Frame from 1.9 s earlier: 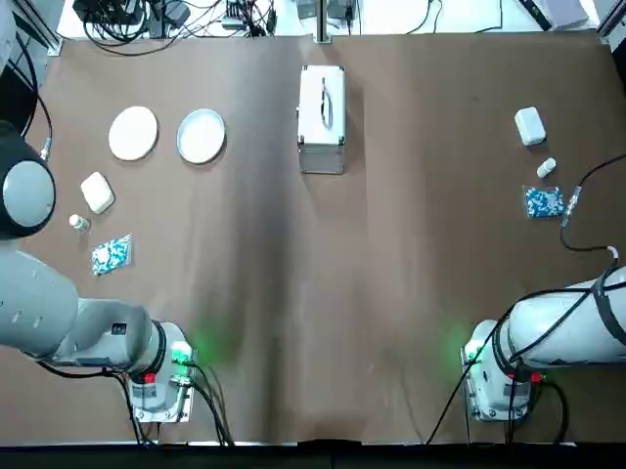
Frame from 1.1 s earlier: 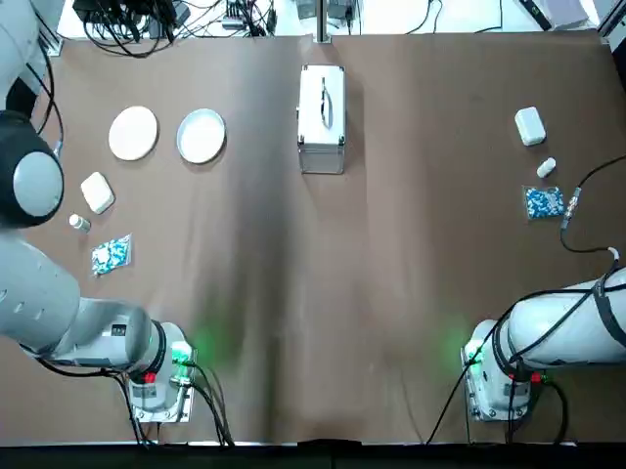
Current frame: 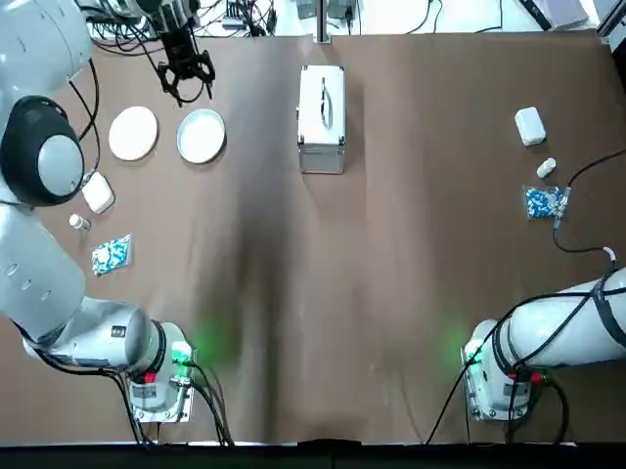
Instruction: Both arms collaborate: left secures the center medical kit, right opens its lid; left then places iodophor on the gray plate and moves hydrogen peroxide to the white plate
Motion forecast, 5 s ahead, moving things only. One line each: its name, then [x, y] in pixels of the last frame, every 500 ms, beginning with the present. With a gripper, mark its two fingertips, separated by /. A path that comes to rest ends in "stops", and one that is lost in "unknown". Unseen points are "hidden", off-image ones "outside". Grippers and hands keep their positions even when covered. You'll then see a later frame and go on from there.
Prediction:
left gripper: [181, 107]/[210, 99] [200, 116]/[228, 101] [221, 123]/[243, 103] [238, 126]/[251, 101] [260, 131]/[267, 105] [282, 136]/[284, 109] [288, 137]/[290, 111] [293, 137]/[295, 113] [294, 132]/[296, 115] [294, 126]/[296, 117] [295, 125]/[296, 118]
right gripper: outside outside outside outside outside [399, 36]/[426, 37] [371, 56]/[394, 58] [341, 77]/[360, 80] [330, 85]/[346, 88] [324, 90]/[338, 92] [319, 91]/[331, 94]

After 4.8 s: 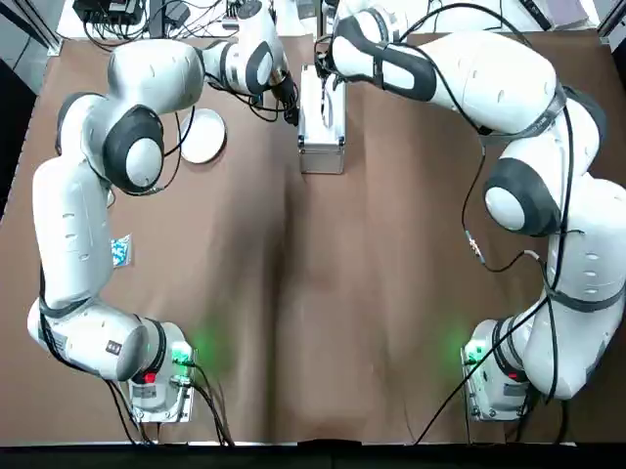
silver medical kit lid: [322, 107] [322, 107] [322, 107] [322, 107] [322, 107] [322, 106] [323, 105] [324, 104] [327, 101] [332, 96] [335, 94]
right gripper: [321, 90]/[334, 92] [317, 93]/[328, 96] [315, 100]/[326, 102] [317, 101]/[325, 102] [320, 100]/[324, 101] [321, 100]/[325, 101] [324, 98]/[327, 99] [326, 97]/[330, 98] [332, 93]/[335, 94] [340, 89]/[344, 90] [344, 87]/[348, 88]

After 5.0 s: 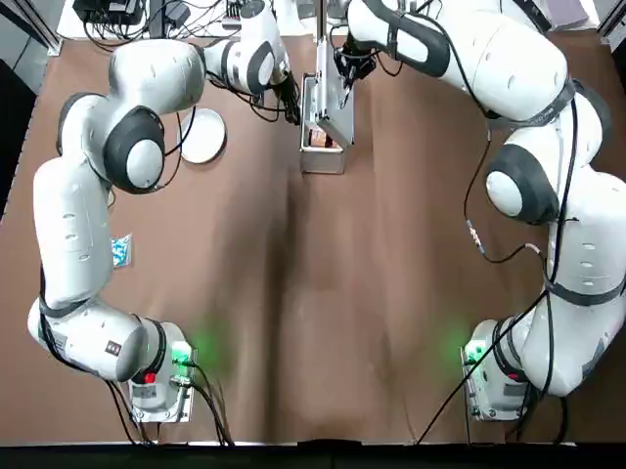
silver medical kit lid: [335, 94] [347, 90] [350, 90] [354, 90] stops
left gripper: [297, 125]/[298, 118] [297, 125]/[298, 118] [297, 125]/[298, 118] [297, 126]/[298, 117] [296, 129]/[298, 113] [292, 124]/[294, 102] [288, 110]/[290, 85] [297, 114]/[299, 89] [307, 109]/[309, 90] [319, 118]/[321, 99] [327, 129]/[329, 109]
right gripper: [344, 87]/[348, 88] [358, 90]/[363, 91] [362, 102]/[372, 102] [365, 109]/[382, 111] [370, 102]/[392, 109] [376, 94]/[399, 107] [388, 79]/[411, 95] [422, 52]/[447, 64] [477, 20]/[507, 26] outside outside

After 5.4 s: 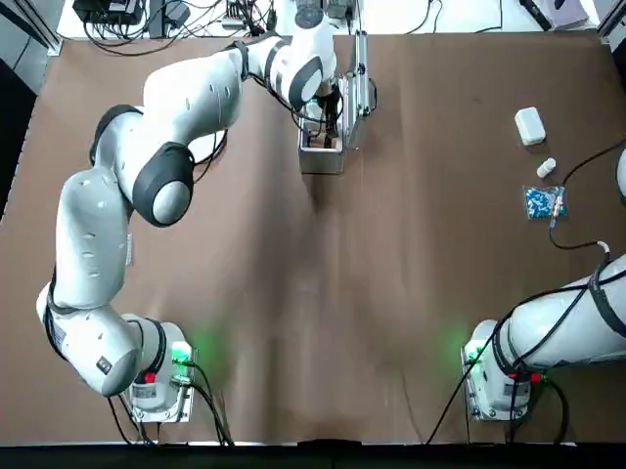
brown iodophor bottle with orange cap: [322, 140] [322, 140] [322, 140] [322, 140] [322, 140] [322, 140] [320, 130] [317, 118] [300, 91] [267, 62] [233, 52]
left gripper: [333, 138]/[334, 118] [330, 145]/[331, 127] [330, 146]/[331, 129] [329, 148]/[330, 131] [328, 148]/[329, 134] [328, 147]/[329, 135] [326, 137]/[327, 126] [325, 124]/[326, 113] [309, 96]/[309, 86] [275, 66]/[274, 56] [238, 56]/[240, 46]

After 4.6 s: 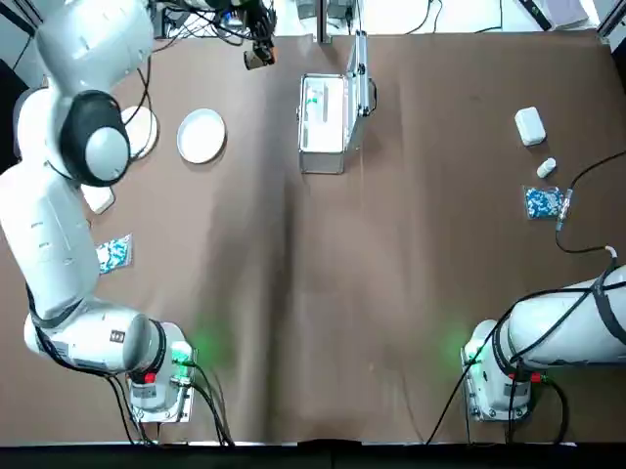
brown iodophor bottle with orange cap: [259, 58] [226, 50] [203, 50] [193, 55] [190, 71] [187, 87] [193, 107] [198, 127] [197, 132] stops
left gripper: [268, 62]/[266, 52] [230, 54]/[233, 44] [205, 53]/[211, 43] [193, 56]/[199, 46] [188, 72]/[194, 60] [183, 89]/[190, 76] [187, 109]/[194, 98] [191, 129]/[199, 118] [189, 137]/[200, 118] [187, 137]/[201, 108] [188, 120]/[204, 90]

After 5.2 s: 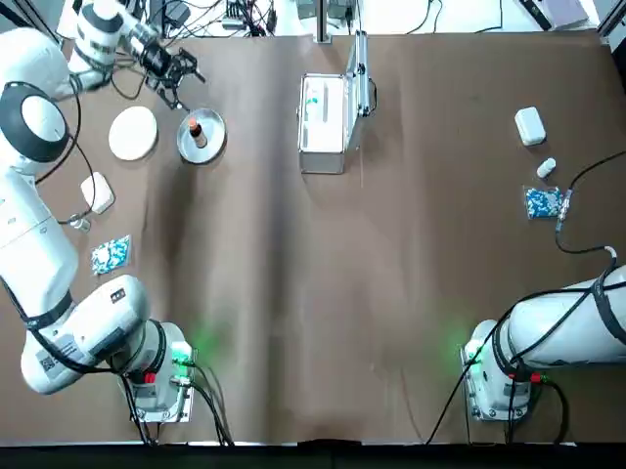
left gripper: [189, 110]/[205, 81] [214, 93]/[236, 69] [233, 90]/[259, 69] [240, 89]/[267, 70] [247, 91]/[274, 73] [257, 92]/[284, 75] [270, 92]/[298, 76] [282, 97]/[310, 87] [290, 106]/[317, 101] [295, 110]/[319, 107] [298, 113]/[320, 110]

